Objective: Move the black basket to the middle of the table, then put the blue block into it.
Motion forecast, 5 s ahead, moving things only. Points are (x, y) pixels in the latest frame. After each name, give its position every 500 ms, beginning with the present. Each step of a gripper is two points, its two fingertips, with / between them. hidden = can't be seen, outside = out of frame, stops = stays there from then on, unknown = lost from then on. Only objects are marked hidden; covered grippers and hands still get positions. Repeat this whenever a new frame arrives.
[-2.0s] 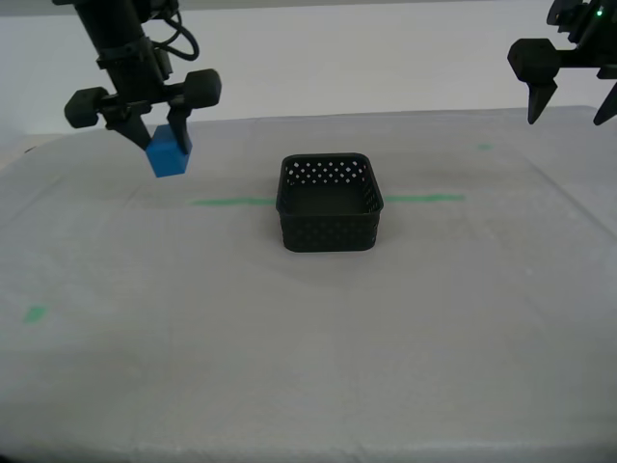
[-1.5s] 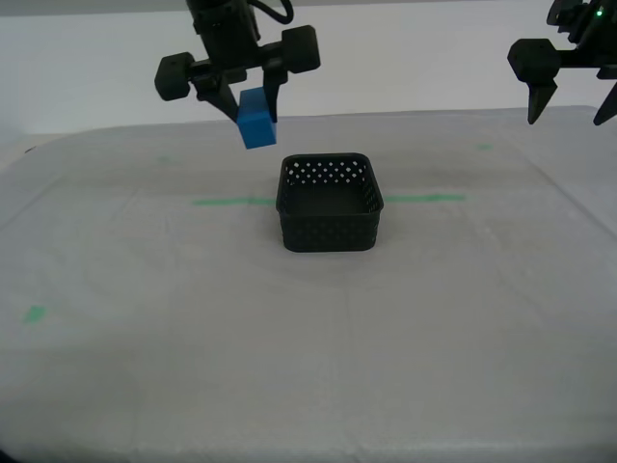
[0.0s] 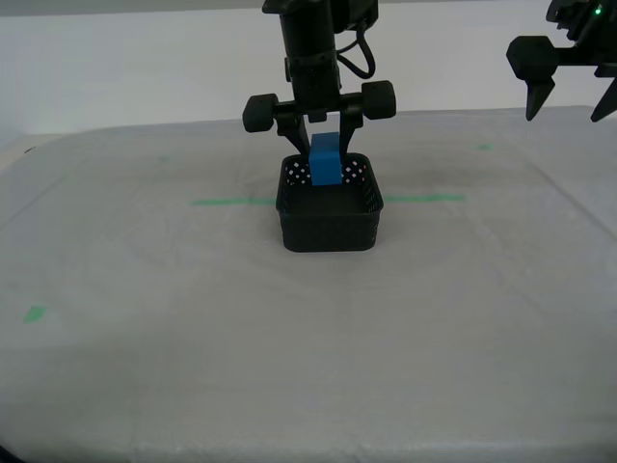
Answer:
blue block: (326, 159) (324, 159) (326, 196) stops
left gripper: (309, 161)/(342, 160) (308, 161)/(342, 160) (298, 164)/(354, 162) (296, 154)/(355, 152) (281, 127)/(342, 127) (239, 111)/(301, 111) (154, 120)/(218, 116) (98, 126)/(163, 122) (80, 122)/(145, 120) stops

